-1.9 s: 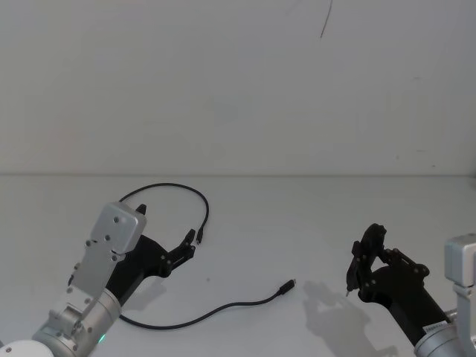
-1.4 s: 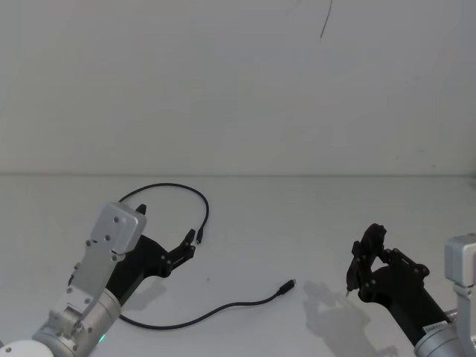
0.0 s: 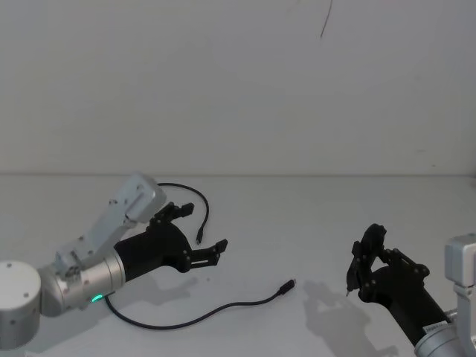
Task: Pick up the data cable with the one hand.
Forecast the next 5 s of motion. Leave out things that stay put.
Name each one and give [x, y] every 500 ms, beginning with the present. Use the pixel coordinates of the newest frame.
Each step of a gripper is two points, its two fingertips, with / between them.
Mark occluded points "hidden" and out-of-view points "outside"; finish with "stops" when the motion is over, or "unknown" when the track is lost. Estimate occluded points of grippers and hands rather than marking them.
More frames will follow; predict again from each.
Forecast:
black data cable: [176, 264] [176, 264] [176, 264] [176, 264] [176, 264] [176, 264] [176, 264] [176, 264] [176, 260] [176, 257] [176, 253]
black electric screwdriver: [364, 257] [364, 257] [364, 257] [364, 257] [364, 257] [364, 257] [364, 257] [364, 257] [366, 245] [368, 234] [369, 222]
left gripper: [192, 207]/[225, 242] [200, 232]/[223, 268] [206, 256]/[222, 295] [212, 264]/[228, 303] [219, 266]/[237, 306] [225, 275]/[241, 310] [229, 285]/[242, 312] [233, 295]/[242, 315] [231, 291]/[238, 306] [230, 287]/[233, 296] [229, 281]/[229, 287]
right gripper: [357, 244]/[376, 248] [357, 244]/[376, 248] [357, 244]/[376, 248] [357, 244]/[376, 248] [357, 244]/[376, 248] [357, 244]/[376, 248] [357, 244]/[376, 248] [357, 244]/[376, 248] [359, 233]/[377, 237] [360, 221]/[378, 226] [362, 209]/[379, 214]

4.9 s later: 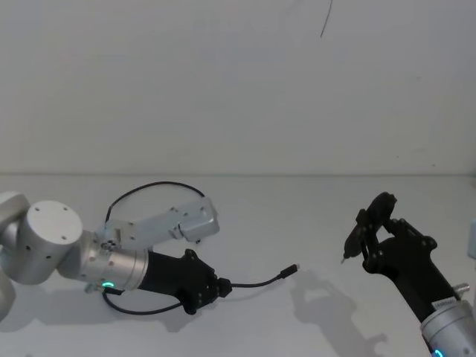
black electric screwdriver: [369, 225] [366, 216] [357, 213] [351, 211] [348, 212] [344, 212] [342, 213] [339, 213] [340, 212] [342, 213] [344, 214]
left gripper: [229, 283]/[230, 289] [227, 276]/[228, 281] [226, 273]/[227, 278] stops
right gripper: [361, 212]/[379, 217] [361, 202]/[376, 208] [354, 198]/[368, 206] [348, 196]/[362, 205] [345, 196]/[358, 205] [343, 196]/[355, 205] [341, 197]/[352, 207] [338, 197]/[350, 206] [338, 197]/[350, 206] [340, 197]/[352, 207] [342, 198]/[354, 208]

